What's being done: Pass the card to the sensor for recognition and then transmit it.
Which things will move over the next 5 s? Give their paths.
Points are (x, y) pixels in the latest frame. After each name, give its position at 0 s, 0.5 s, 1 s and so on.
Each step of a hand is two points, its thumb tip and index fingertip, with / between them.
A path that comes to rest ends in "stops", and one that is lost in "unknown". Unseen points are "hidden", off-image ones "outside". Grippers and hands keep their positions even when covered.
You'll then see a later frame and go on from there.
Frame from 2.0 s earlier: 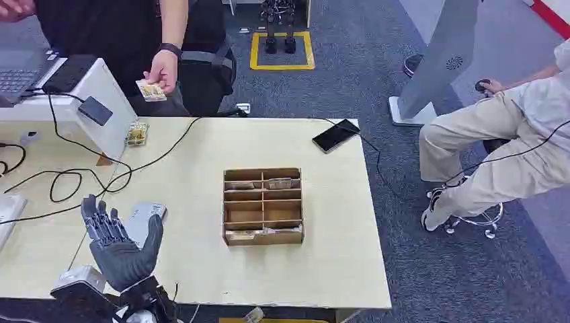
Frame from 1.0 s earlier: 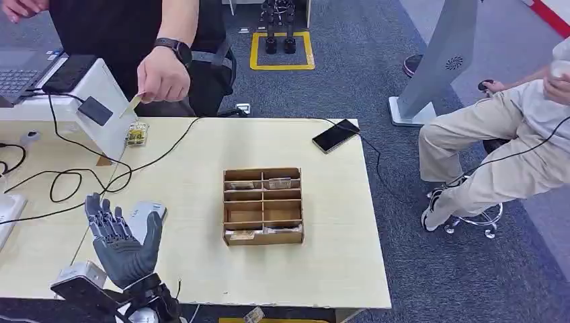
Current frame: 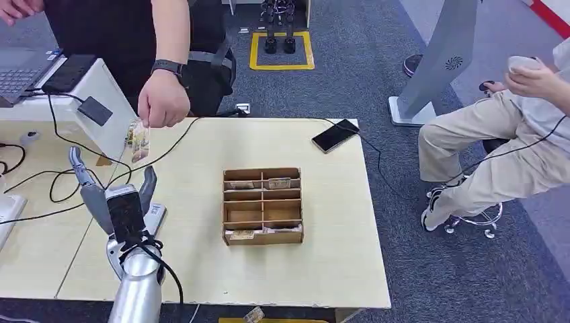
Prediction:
pale picture card: (141, 141) (128, 153) (119, 159) (116, 159) (73, 170) (31, 182) (40, 188) (49, 199) (69, 207) (92, 209) (110, 208)
grey card reader: (143, 225) (143, 225) (143, 225) (143, 225) (143, 225) (143, 225) (143, 225) (143, 225) (149, 228) stops
robot hand: (149, 168)/(74, 149) (130, 169)/(98, 160) (116, 171)/(109, 167) (106, 173)/(100, 169) (71, 176)/(65, 170) (38, 182)/(34, 174) (39, 193)/(37, 185) (48, 204)/(46, 196) (69, 210)/(65, 202) (89, 213)/(86, 205) (106, 213)/(103, 205)
human hand with watch on the right: (145, 124)/(153, 127) (132, 131)/(140, 137) (118, 119)/(127, 128) (104, 81)/(114, 90) (92, 66)/(95, 79) (84, 59)/(80, 76) (82, 60)/(81, 77) (101, 90)/(101, 104) (130, 160)/(136, 169) (145, 210)/(157, 215) (143, 207)/(156, 212)
human hand on the left: (32, 13)/(20, 18) (33, 14)/(21, 20) (44, 23)/(30, 29) (70, 46)/(51, 52) (74, 52)/(55, 61) (72, 53)/(54, 66) (73, 52)/(54, 67) (74, 50)/(53, 66) (76, 47)/(51, 60) (78, 45)/(51, 56) (80, 47)/(55, 59)
seated person's raised hand: (534, 59)/(510, 70) (537, 62)/(512, 72) (540, 68)/(515, 76) (544, 76)/(520, 83) (539, 101)/(519, 111) (531, 127)/(516, 139) (521, 138)/(508, 150) (514, 146)/(502, 158) (506, 148)/(495, 159) (498, 147)/(486, 158) (490, 145)/(478, 157)

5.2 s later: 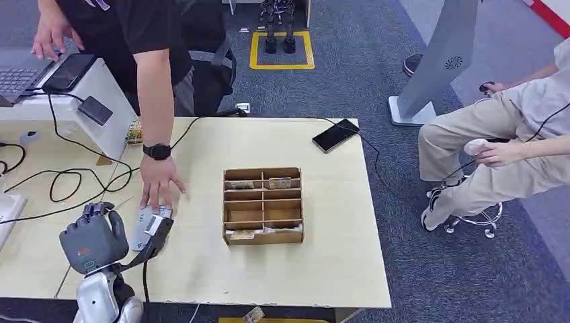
pale picture card: (117, 208) (153, 211) (160, 211) (171, 208) (177, 209) (182, 211) (185, 212) (186, 212) (187, 212) (185, 209) (168, 179)
grey card reader: (151, 228) (166, 224) (185, 221) stops
robot hand: (112, 213)/(110, 205) (154, 219)/(151, 210) (157, 216)/(154, 208) (166, 214)/(163, 206) (172, 216)/(170, 208) (179, 218)/(177, 209) (183, 220)/(182, 211) (185, 222)/(184, 213) (187, 223)/(186, 215) (186, 216)/(184, 208) (162, 188)/(157, 180)
human hand with watch on the right: (142, 206)/(155, 211) (154, 203)/(165, 205) (173, 200)/(185, 203) (171, 200)/(185, 202) (171, 200)/(184, 202) (171, 199)/(184, 202) (173, 192)/(184, 196) (176, 176)/(184, 181) (180, 159)/(184, 166) (183, 152)/(184, 160) (168, 145)/(178, 160)
human hand on the left: (81, 48)/(56, 60) (80, 49)/(53, 61) (80, 49)/(53, 62) (82, 49)/(55, 62) (81, 49)/(55, 62) (81, 48)/(54, 61) (78, 47)/(52, 60) (74, 44)/(49, 58) (69, 41)/(45, 55) (64, 35)/(42, 50) (63, 31)/(45, 45)
seated person's raised hand: (486, 145)/(475, 156) (471, 128)/(460, 136) (469, 128)/(459, 136) (467, 128)/(457, 136) (465, 128)/(456, 137) (464, 130)/(455, 138) (467, 123)/(457, 131) (476, 104)/(464, 110) (484, 84)/(471, 89) (498, 60)/(481, 65) (500, 45)/(481, 51)

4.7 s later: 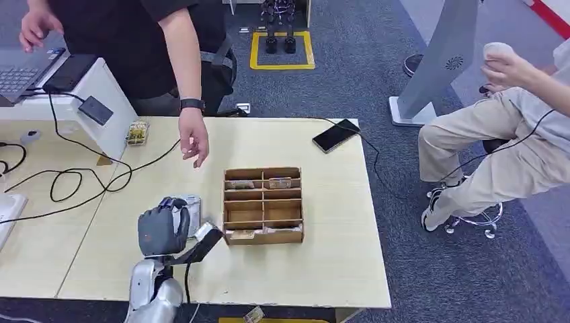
pale picture card: (183, 206) (159, 161) (144, 144) (151, 136) (155, 132) stops
robot hand: (184, 211)/(182, 203) (147, 173)/(141, 165) (140, 153)/(123, 137) (157, 164)/(108, 142) (193, 193)/(136, 148) (240, 231)/(208, 161) (256, 241)/(249, 182) (260, 247)/(267, 194) (258, 249)/(269, 199) (256, 251)/(271, 204) (252, 252)/(270, 207)
human hand with watch on the right: (184, 151)/(184, 159) (157, 141)/(175, 161) (159, 133)/(159, 138) (153, 126)/(157, 132) (140, 129)/(147, 135) (121, 125)/(128, 133) (109, 87)/(112, 98) (101, 70)/(102, 84) (94, 68)/(95, 81) (88, 65)/(88, 79) (85, 64)/(84, 79)
human hand on the left: (61, 32)/(41, 46) (63, 30)/(47, 45) (66, 29)/(54, 44) (61, 29)/(50, 42) (55, 29)/(45, 41) (55, 34)/(43, 46) (67, 47)/(50, 58) (70, 51)/(53, 61) (67, 49)/(53, 59) (64, 47)/(53, 57) (62, 48)/(52, 57)
seated person's raised hand: (504, 49)/(486, 54) (497, 42)/(477, 48) (508, 32)/(487, 39) (544, 33)/(528, 48) (566, 34)/(552, 53) (561, 43)/(546, 57) (548, 58)/(531, 65) (540, 67)/(521, 72) (534, 71)/(516, 77) (528, 76)/(511, 83) (525, 80)/(508, 87)

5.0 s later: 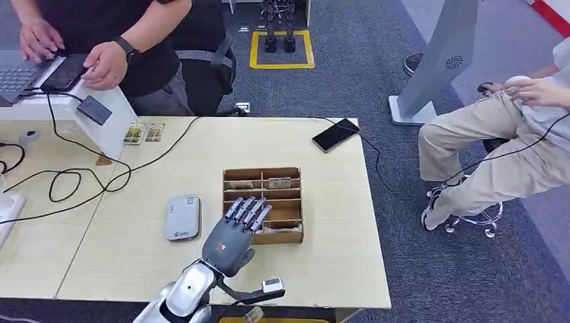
robot hand: (252, 252)/(270, 207) (244, 243)/(252, 194) (244, 240)/(252, 202) (243, 237)/(253, 211) (240, 244)/(250, 220) (243, 241)/(248, 225) (242, 244)/(252, 206) (239, 246)/(251, 200) (239, 241)/(248, 210) (239, 236)/(246, 217) (238, 233)/(243, 218)
human hand with watch on the right: (85, 64)/(84, 79) (85, 63)/(84, 78) (88, 64)/(87, 79) (91, 65)/(90, 80) (91, 65)/(90, 80) (92, 65)/(90, 80) (103, 73)/(102, 87) (162, 117)/(167, 132) (194, 165)/(204, 181) (206, 187)/(219, 204) (205, 174)/(216, 190)
human hand on the left: (62, 48)/(52, 57) (61, 47)/(51, 57) (63, 48)/(53, 58) (64, 49)/(54, 59) (63, 50)/(54, 59) (64, 49)/(55, 59) (63, 48)/(54, 57) (59, 37)/(50, 48) (72, 31)/(64, 42) (81, 26)/(74, 37) (78, 23)/(72, 33)
seated person's raised hand: (525, 80)/(508, 87) (526, 80)/(509, 87) (524, 85)/(508, 92) (523, 89)/(507, 96) (521, 90)/(506, 97) (525, 79)/(509, 85) (527, 77)/(511, 83) (524, 80)/(508, 87) (517, 85)/(502, 92) (515, 85)/(500, 92) (524, 76)/(507, 83)

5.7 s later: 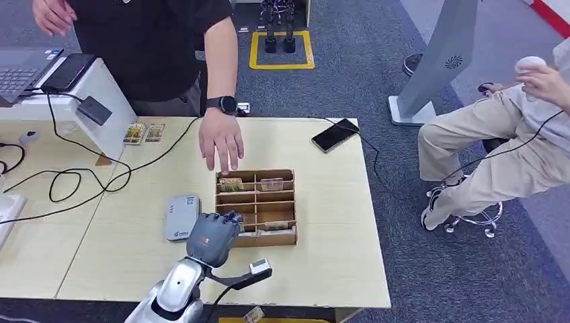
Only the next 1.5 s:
gold picture card: (232, 228) (230, 211) (195, 173) (164, 142)
robot hand: (237, 229)/(240, 219) (227, 214)/(226, 206) (184, 178)/(186, 168) (146, 144)/(143, 134)
human hand with watch on the right: (203, 154)/(211, 170) (202, 140)/(212, 153) (186, 128)/(208, 145) (166, 128)/(183, 149)
seated person's raised hand: (536, 64)/(517, 70) (567, 29)/(559, 38) (566, 16)/(558, 26) (528, 6)/(508, 9)

